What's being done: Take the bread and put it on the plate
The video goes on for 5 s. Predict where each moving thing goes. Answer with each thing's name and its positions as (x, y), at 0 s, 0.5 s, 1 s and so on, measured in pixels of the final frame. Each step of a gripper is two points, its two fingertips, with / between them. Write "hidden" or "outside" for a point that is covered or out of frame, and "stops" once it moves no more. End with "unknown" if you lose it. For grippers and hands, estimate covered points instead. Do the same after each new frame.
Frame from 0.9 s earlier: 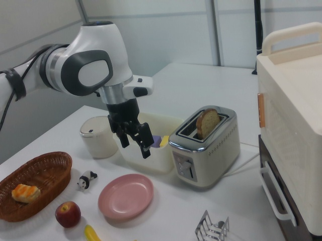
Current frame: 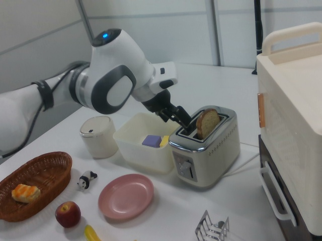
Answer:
slice of bread: (208, 130) (208, 130) (208, 130) (208, 126) (208, 116) (189, 99) (144, 133) (132, 152) (129, 165) (127, 179) (128, 187)
gripper: (188, 129)/(167, 121) (201, 133)/(182, 125) (207, 128)/(190, 120) (205, 127)/(201, 125) (201, 110)/(199, 109) (182, 91)/(180, 90) (143, 123)/(141, 121) (129, 153)/(127, 150) (123, 166)/(122, 164) (127, 171)/(120, 162) (134, 165)/(117, 152)

